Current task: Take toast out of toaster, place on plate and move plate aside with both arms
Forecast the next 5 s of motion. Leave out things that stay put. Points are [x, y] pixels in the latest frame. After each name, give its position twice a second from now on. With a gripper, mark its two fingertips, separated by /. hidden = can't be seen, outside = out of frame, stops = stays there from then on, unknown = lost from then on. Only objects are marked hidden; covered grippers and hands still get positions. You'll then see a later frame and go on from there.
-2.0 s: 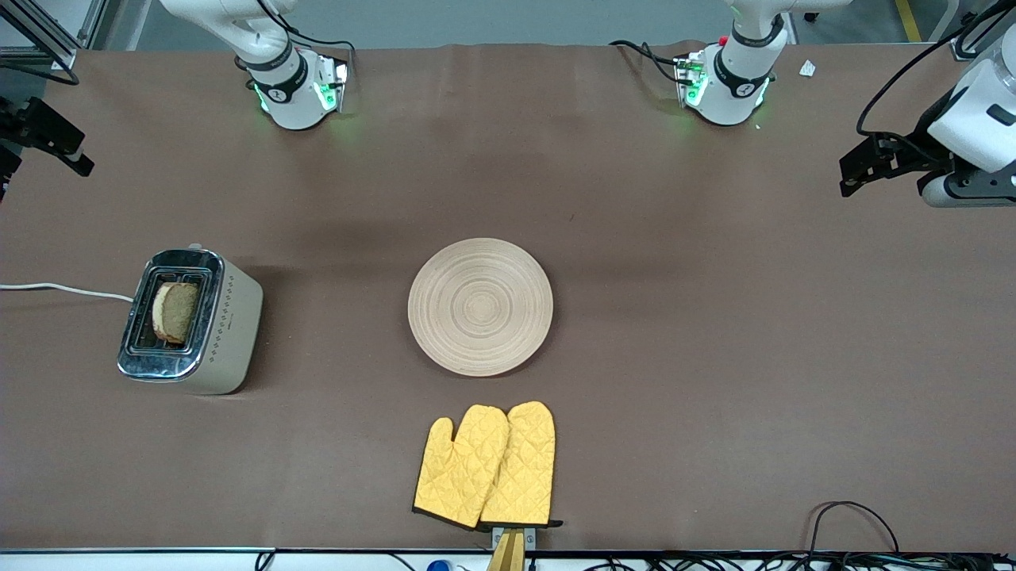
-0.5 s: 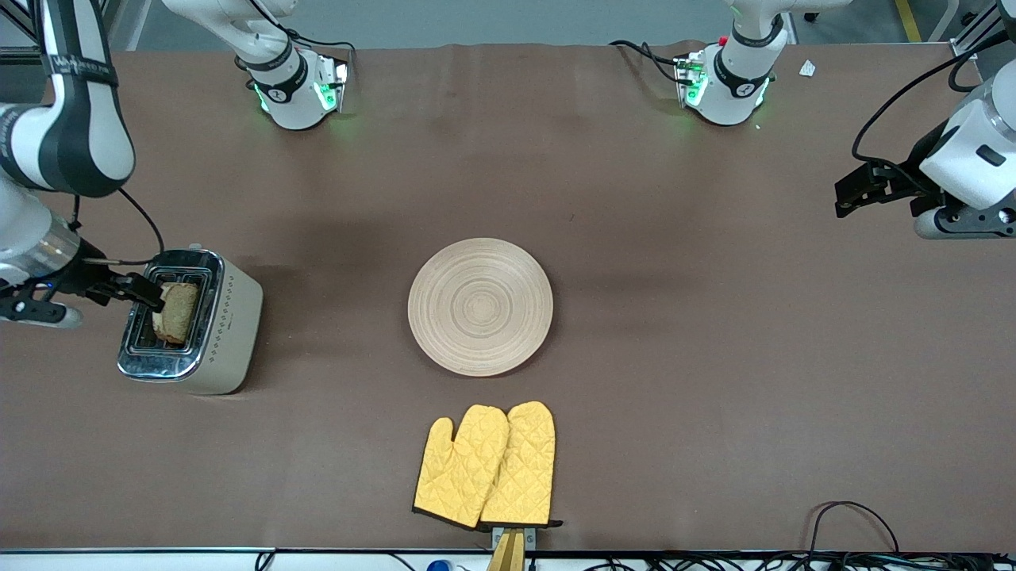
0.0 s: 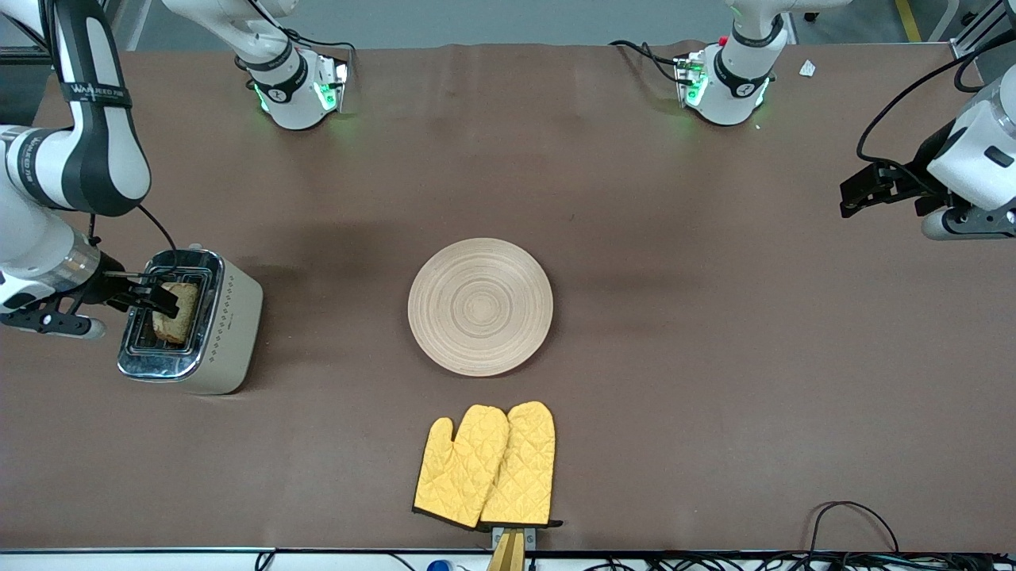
slice of toast: [179, 312] [179, 312] [175, 311] [192, 296] [258, 266] [394, 273] [463, 294] [469, 299] [456, 305] [442, 311] [438, 309]
robot's left gripper: [846, 212]/[915, 210] [846, 212]/[915, 210] [843, 211]/[913, 210] [844, 211]/[913, 210] [846, 211]/[915, 210] [846, 212]/[916, 210] [846, 211]/[916, 210] [851, 212]/[920, 210] [853, 212]/[922, 210] [850, 218]/[917, 215] [838, 243]/[904, 241]
robot's right gripper: [127, 307]/[172, 313] [150, 308]/[176, 312] [162, 311]/[167, 312] [124, 277]/[129, 278] [227, 254]/[232, 255] [377, 266]/[381, 266] [452, 288]/[456, 289] [455, 296]/[459, 297] [429, 312]/[433, 312] [409, 309]/[415, 309] [378, 305]/[413, 309]

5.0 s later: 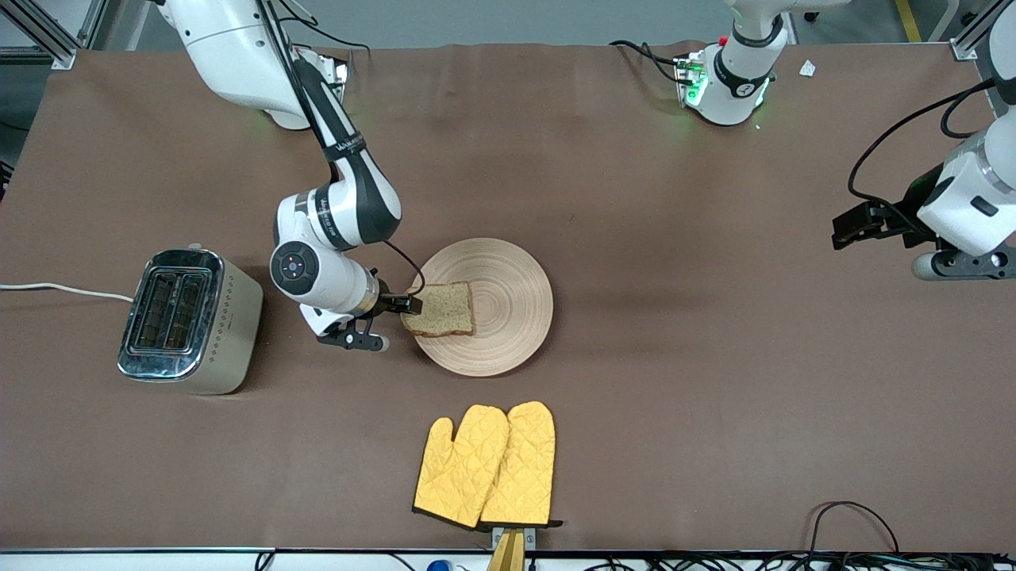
slice of toast: [438, 309] [438, 309] [438, 309] [438, 309] [438, 309] [438, 309] [438, 309] [437, 311] [435, 313] [481, 338] [543, 370]
round wooden plate: [481, 306] [481, 306] [481, 306] [481, 306] [481, 306] [481, 306] [481, 306] [479, 309] [477, 312] [527, 333] [595, 362]
robot's left gripper: [838, 244]/[904, 242] [793, 285]/[847, 288] [705, 328]/[736, 340] [608, 317]/[631, 328] [569, 313]/[586, 321] [551, 312]/[566, 317] [544, 309]/[557, 313] [539, 309]/[543, 311] [536, 313]/[539, 315] [550, 331]/[553, 333] [668, 359]/[670, 360]
robot's right gripper: [377, 305]/[413, 309] [323, 310]/[368, 315] [207, 299]/[257, 310] [94, 237]/[152, 245] [36, 226]/[103, 232] [27, 229]/[100, 233] [28, 239]/[98, 243] [34, 238]/[105, 241] [38, 238]/[109, 241] [45, 236]/[116, 239] [28, 234]/[95, 239]

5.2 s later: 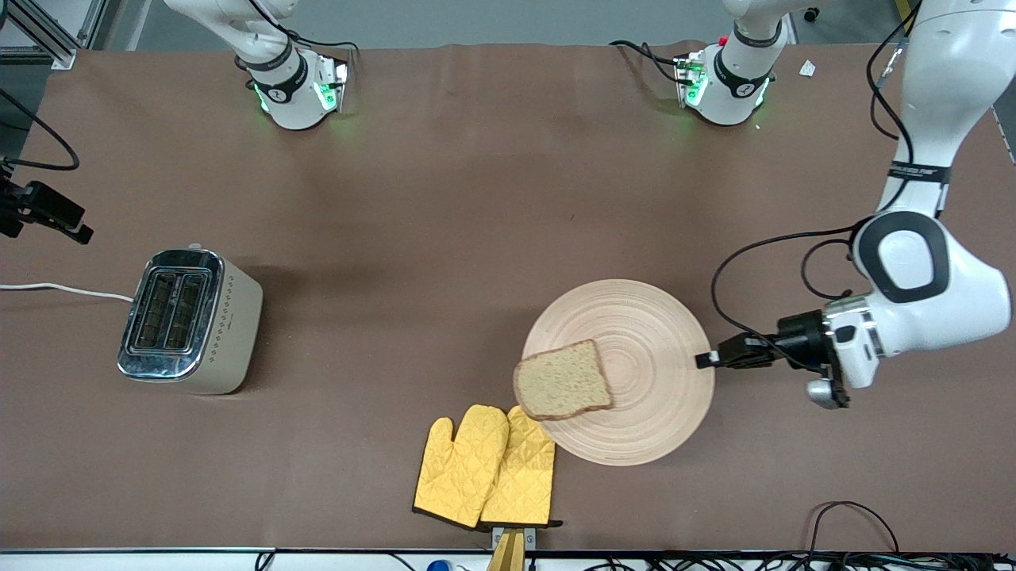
slice of toast: [564, 381] [647, 402] [700, 382] [711, 355] [710, 339] stops
round wooden plate: [618, 371] [700, 388] [750, 370] [757, 346] [752, 332] stops
robot's left gripper: [702, 364]/[704, 365] [783, 375]/[784, 375] [828, 360]/[828, 361] [838, 336]/[838, 336] [817, 325]/[817, 325] [825, 326]/[826, 329] [864, 347]/[873, 353] [818, 356]/[845, 352] [765, 345]/[809, 339] [723, 315]/[777, 313] [760, 282]/[825, 277]
robot's right gripper: [21, 232]/[86, 238] [35, 219]/[98, 225] [50, 211]/[111, 216] stops

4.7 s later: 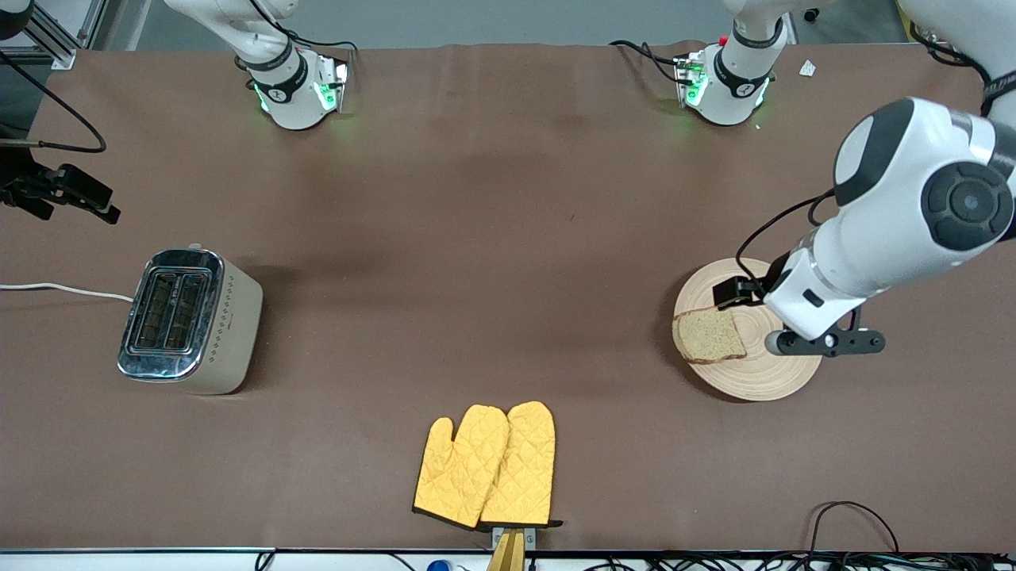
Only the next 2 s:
robot's left gripper: [722, 304]/[780, 304] [789, 260]/[858, 255] [835, 207]/[910, 206] [831, 167]/[903, 166] [871, 169]/[943, 166]

